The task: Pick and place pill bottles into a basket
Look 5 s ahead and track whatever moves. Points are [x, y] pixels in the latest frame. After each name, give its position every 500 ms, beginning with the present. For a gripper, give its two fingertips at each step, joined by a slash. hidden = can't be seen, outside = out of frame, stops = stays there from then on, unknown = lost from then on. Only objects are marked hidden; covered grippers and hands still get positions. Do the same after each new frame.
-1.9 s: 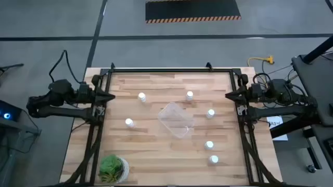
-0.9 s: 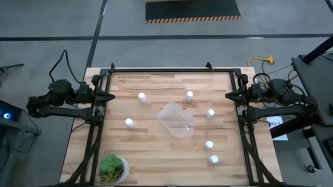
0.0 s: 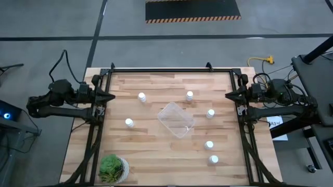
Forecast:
robot's right gripper: [225, 96]/[225, 95] [225, 96]/[225, 95] [225, 96]/[225, 95] [225, 96]/[225, 95] [225, 96]/[225, 95] [225, 96]/[225, 95] [225, 96]/[225, 95] [225, 96]/[225, 95] [226, 94]/[226, 93] [217, 84]/[217, 83] [216, 99]/[216, 98]

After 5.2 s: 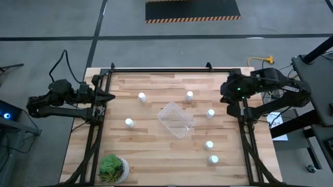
robot's right gripper: [220, 102]/[221, 101] [218, 106]/[218, 105] [216, 110]/[216, 108] [214, 114]/[213, 106] [212, 116]/[211, 107] [209, 115]/[208, 107] [209, 116]/[208, 108] [210, 116]/[209, 108] stops

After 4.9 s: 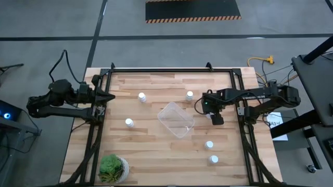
white pill bottle: [210, 114] [210, 114] [207, 110] hidden hidden hidden hidden hidden hidden hidden [190, 123]
robot's right gripper: [210, 117]/[209, 110] [209, 117]/[209, 112] [206, 113]/[205, 108] [200, 109]/[199, 104] [192, 120]/[190, 115] [187, 125]/[185, 120] [190, 126]/[188, 121] [190, 123]/[189, 119] [191, 123]/[189, 119] [191, 124]/[188, 118] [189, 123]/[187, 116]

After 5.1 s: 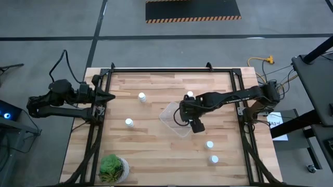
robot's right gripper: [189, 123]/[186, 116] [196, 131]/[193, 124] [202, 142]/[200, 134] [210, 147]/[208, 139] [211, 149]/[210, 141] [210, 149]/[209, 142] [209, 149]/[208, 142] [210, 149]/[208, 142] [208, 149]/[207, 143] [204, 146]/[203, 141] [200, 136]/[199, 131]

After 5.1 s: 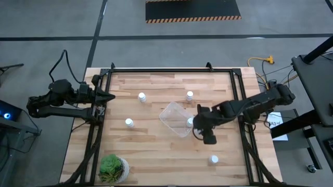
robot's right gripper: [199, 133]/[198, 128] [190, 128]/[189, 123] [184, 131]/[182, 126] [182, 133]/[181, 128] [184, 134]/[183, 129] [185, 134]/[183, 129] [185, 135]/[182, 129] [184, 134]/[182, 128] [190, 133]/[188, 126] [200, 144]/[199, 136] [208, 154]/[208, 146]

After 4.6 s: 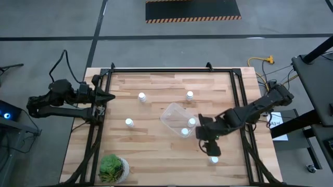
robot's right gripper: [203, 147]/[201, 139] [210, 156]/[210, 148] [219, 162]/[219, 154] [217, 162]/[217, 155] [216, 163]/[215, 155] [215, 162]/[214, 155] [214, 163]/[213, 155] [215, 164]/[214, 156] [214, 164]/[213, 156] [211, 161]/[211, 156] [207, 155]/[206, 150]

